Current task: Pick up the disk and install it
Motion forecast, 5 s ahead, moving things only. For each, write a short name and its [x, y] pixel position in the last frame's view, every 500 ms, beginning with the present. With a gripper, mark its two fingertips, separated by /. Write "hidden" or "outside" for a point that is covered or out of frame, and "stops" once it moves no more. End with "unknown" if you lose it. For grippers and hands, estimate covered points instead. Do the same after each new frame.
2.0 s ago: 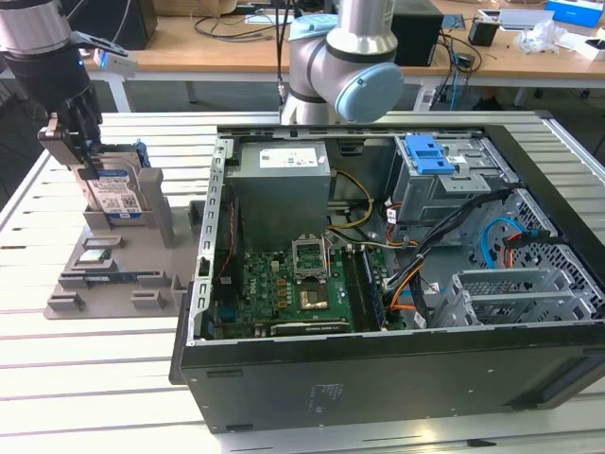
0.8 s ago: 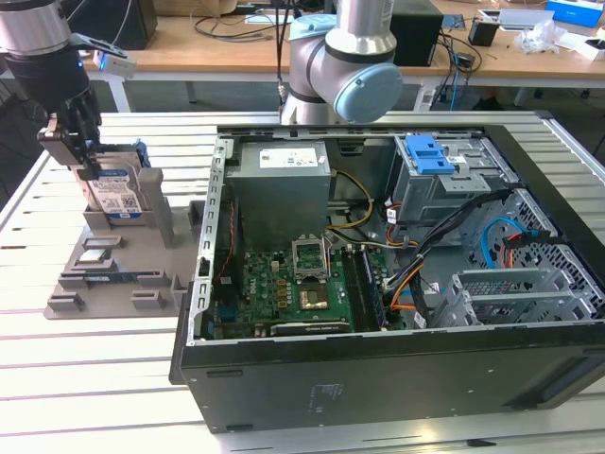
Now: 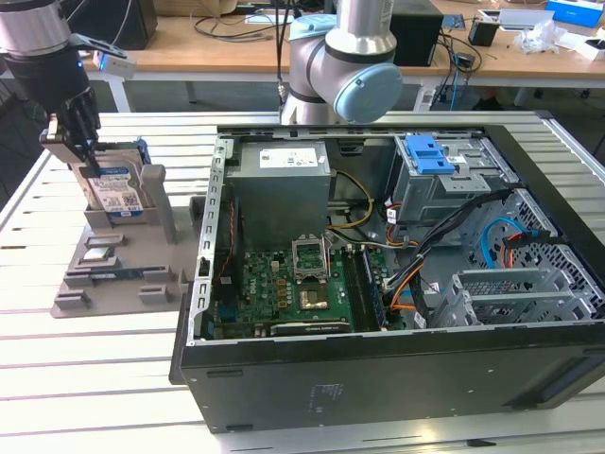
hard disk in blue caddy: [116, 184] [116, 184] [116, 183] [115, 182] [112, 176] [110, 172] [106, 163] [100, 149] [97, 139] [93, 130] [90, 122]
gripper: [97, 165]/[92, 176] [97, 165]/[92, 177] [97, 165]/[92, 177] [96, 164]/[91, 175] [94, 159]/[89, 170] [92, 154]/[86, 165] [86, 141]/[81, 153] [79, 125]/[72, 136] [75, 117]/[69, 128] [71, 108]/[65, 119] [68, 100]/[61, 111]

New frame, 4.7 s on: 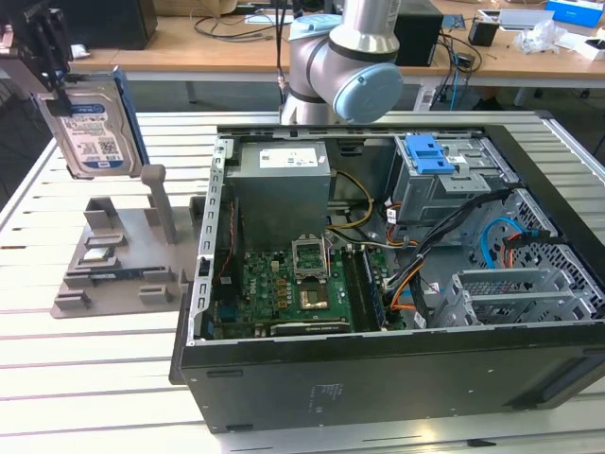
hard disk in blue caddy: [92, 127] [89, 120] [86, 113] [83, 105] [80, 98] [77, 91] [73, 82] [70, 74] [67, 66] [62, 54] [57, 42]
gripper: [69, 104]/[63, 115] [66, 97]/[59, 108] [63, 90]/[56, 100] [59, 82]/[52, 92] [56, 74]/[48, 84] [52, 64]/[44, 74] [48, 57]/[40, 67] [45, 50]/[37, 60] [40, 39]/[31, 49] [35, 28]/[26, 37] [30, 15]/[20, 24]

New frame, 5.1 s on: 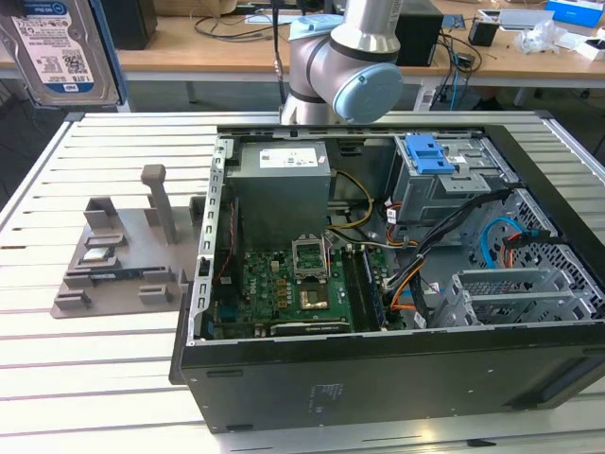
hard disk in blue caddy: [56, 40] [55, 40] [53, 40] [52, 40] [54, 41] [66, 41] [88, 41] [105, 41] [119, 41] [134, 41] [149, 41]
gripper: [29, 13]/[19, 21] [26, 6]/[16, 15] [25, 7]/[15, 16] [22, 9]/[12, 19] [24, 9]/[14, 19] [38, 9]/[28, 19] [57, 10]/[49, 19] [75, 10]/[67, 19] [89, 10]/[82, 19] [104, 10]/[97, 19] [122, 10]/[117, 19]

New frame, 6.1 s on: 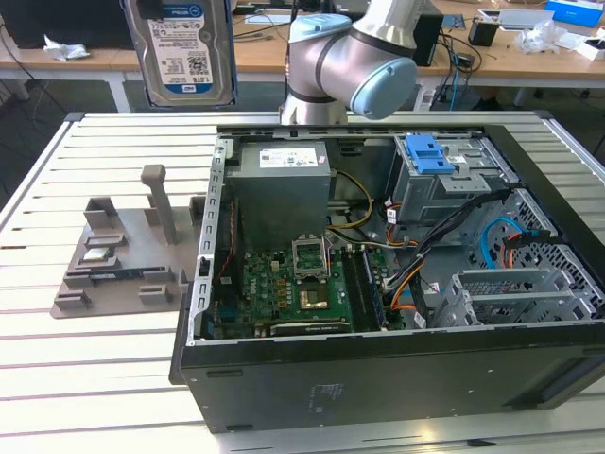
hard disk in blue caddy: [181, 41] [195, 41] [209, 41] [224, 41] [241, 41] [254, 41] [264, 41] [273, 41] [283, 42] [290, 43] [292, 46]
gripper: [153, 10]/[149, 19] [169, 10]/[166, 20] [181, 10]/[178, 20] [199, 11]/[197, 20] [219, 11]/[217, 20] [229, 11]/[228, 20] [238, 11]/[238, 20] [250, 11]/[250, 20] [260, 12]/[261, 21] [264, 13]/[266, 22] [268, 17]/[269, 27]

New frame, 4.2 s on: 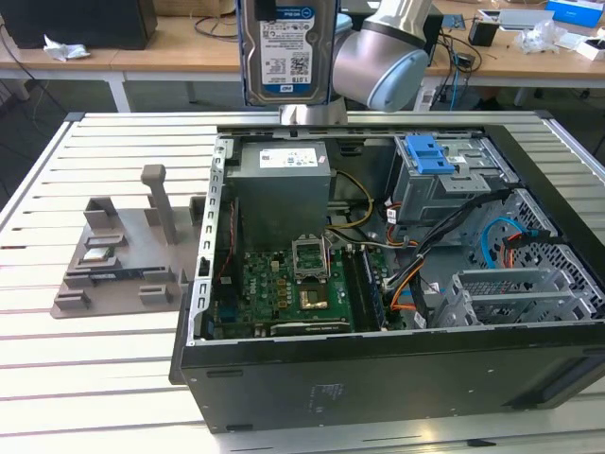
hard disk in blue caddy: [287, 42] [291, 44] [293, 48] [296, 52] [299, 55] [301, 58] [303, 60] [304, 62] [306, 64] [308, 66] [311, 69]
gripper: [262, 12]/[263, 21] [266, 15]/[267, 24] [269, 19]/[270, 29] [271, 23]/[272, 33] [272, 26]/[274, 36] [274, 28]/[275, 39] [275, 31]/[277, 42] [277, 33]/[278, 44] [278, 35]/[280, 46] [281, 37]/[283, 48] [283, 39]/[285, 51]

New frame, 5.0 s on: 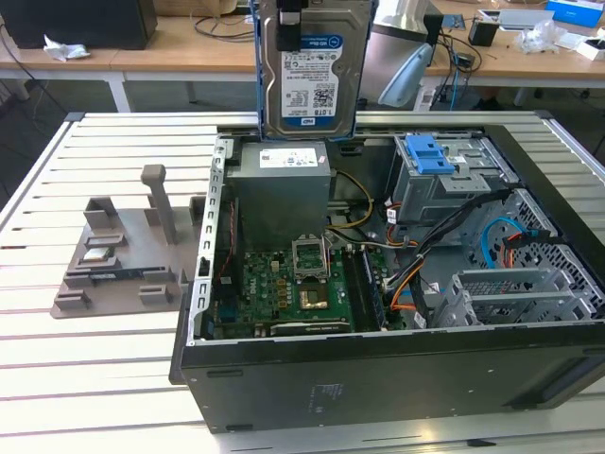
hard disk in blue caddy: [311, 69] [313, 72] [316, 74] [318, 77] [320, 79] [323, 82] [325, 86] [328, 89] [331, 93] [334, 99] [337, 103]
gripper: [283, 39]/[285, 51] [285, 42]/[287, 54] [287, 44]/[289, 56] [289, 47]/[291, 59] [291, 49]/[294, 62] [293, 52]/[296, 65] [296, 55]/[299, 69] [298, 59]/[301, 73] [299, 63]/[302, 77] [302, 68]/[305, 82] [304, 73]/[307, 88]

